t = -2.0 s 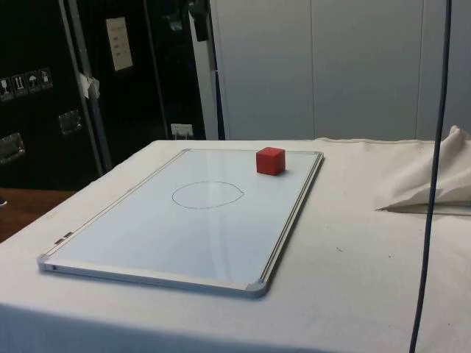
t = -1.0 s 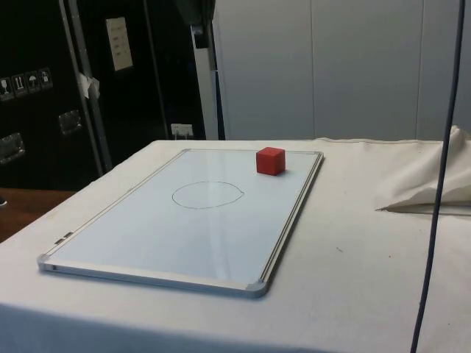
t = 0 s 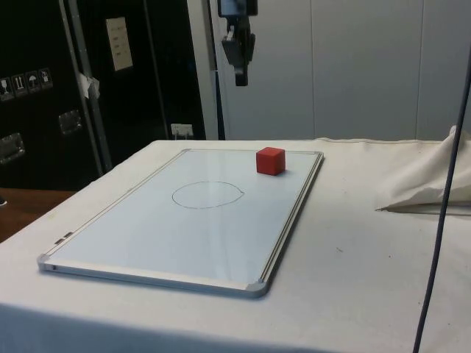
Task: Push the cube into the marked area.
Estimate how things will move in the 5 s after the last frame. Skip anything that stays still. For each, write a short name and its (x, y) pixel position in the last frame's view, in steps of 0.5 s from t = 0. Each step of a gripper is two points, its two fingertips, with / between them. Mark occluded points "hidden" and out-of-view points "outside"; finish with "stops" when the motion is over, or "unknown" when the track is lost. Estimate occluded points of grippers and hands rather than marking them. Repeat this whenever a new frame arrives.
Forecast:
red cube: (271, 161) (271, 161) (271, 161) (271, 161) (271, 161) (271, 161) (270, 162) (265, 163) (259, 164) (255, 165) (245, 166)
gripper: (241, 85)/(242, 84) (255, 96)/(256, 94) (271, 102)/(271, 101) (276, 119)/(277, 118) (280, 135)/(281, 133) (283, 146)/(284, 145) (284, 151)/(285, 150) (280, 157)/(281, 156) (274, 162)/(276, 161) (271, 164)/(272, 163) (260, 160)/(262, 158)

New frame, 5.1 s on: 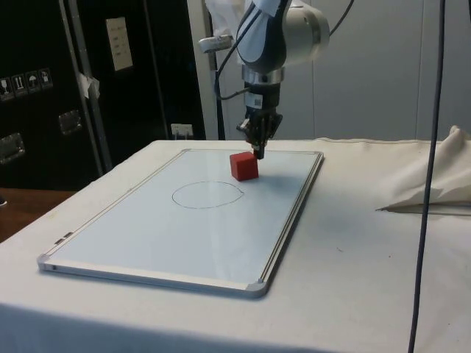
red cube: (244, 166) (231, 169) (224, 168) (219, 168) (215, 168) (213, 168) (213, 169) (207, 171) (197, 174) (193, 175) (190, 179)
gripper: (258, 159)/(260, 157) (247, 168)/(249, 166) (241, 171)/(244, 170) (232, 168)/(234, 166) (219, 164)/(222, 163) (218, 160)/(220, 158) (222, 160)/(224, 159) (214, 164)/(216, 162) (201, 165)/(203, 164) (194, 165)/(196, 164) (190, 167)/(193, 166)

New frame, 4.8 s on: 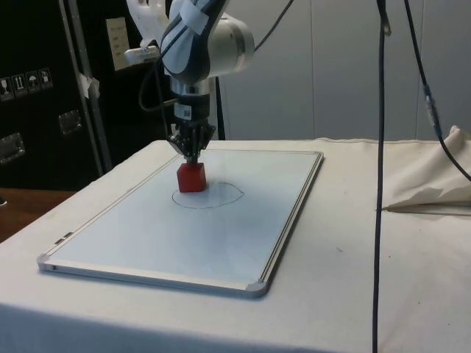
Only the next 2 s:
gripper: (191, 166)/(194, 165) (189, 169)/(191, 168) (184, 162)/(186, 161) (181, 147)/(183, 146) (180, 121)/(183, 120)

